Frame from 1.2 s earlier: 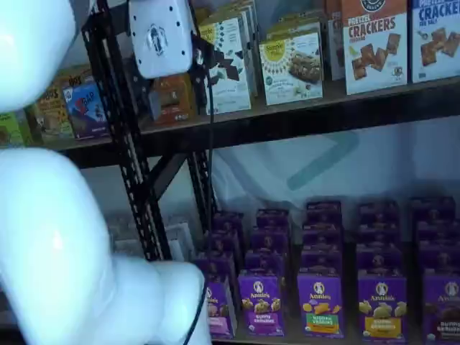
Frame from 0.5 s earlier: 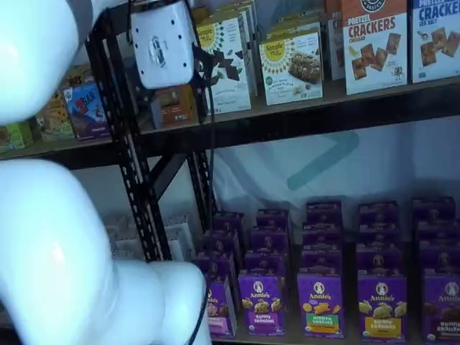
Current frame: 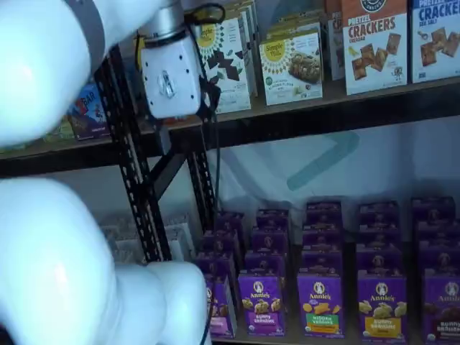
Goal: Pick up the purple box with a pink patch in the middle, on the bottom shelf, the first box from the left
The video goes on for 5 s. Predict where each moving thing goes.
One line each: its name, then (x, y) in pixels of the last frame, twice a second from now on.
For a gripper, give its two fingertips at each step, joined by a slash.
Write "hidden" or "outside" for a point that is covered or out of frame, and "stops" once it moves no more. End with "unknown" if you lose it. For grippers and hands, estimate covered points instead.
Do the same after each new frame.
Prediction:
gripper: (168, 147)/(207, 144) (174, 169)/(211, 167) (177, 185)/(213, 184) (177, 198)/(212, 198) (178, 215)/(212, 216) (177, 230)/(210, 233) (181, 244)/(212, 246) (181, 253)/(211, 255) (181, 268)/(211, 268) (181, 275)/(210, 275) (183, 274)/(211, 274)

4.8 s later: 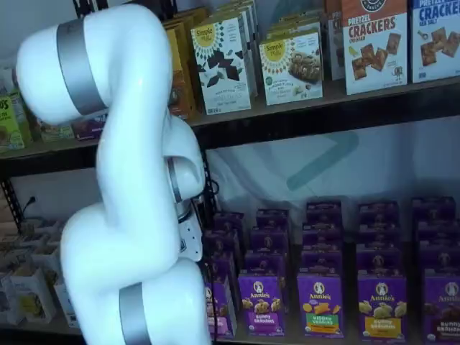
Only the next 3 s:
gripper: (181, 275)/(209, 275) (187, 273)/(214, 273) (196, 270)/(222, 270) (199, 271)/(225, 272) (199, 270)/(224, 271) (199, 266)/(223, 267) (199, 264)/(223, 265)

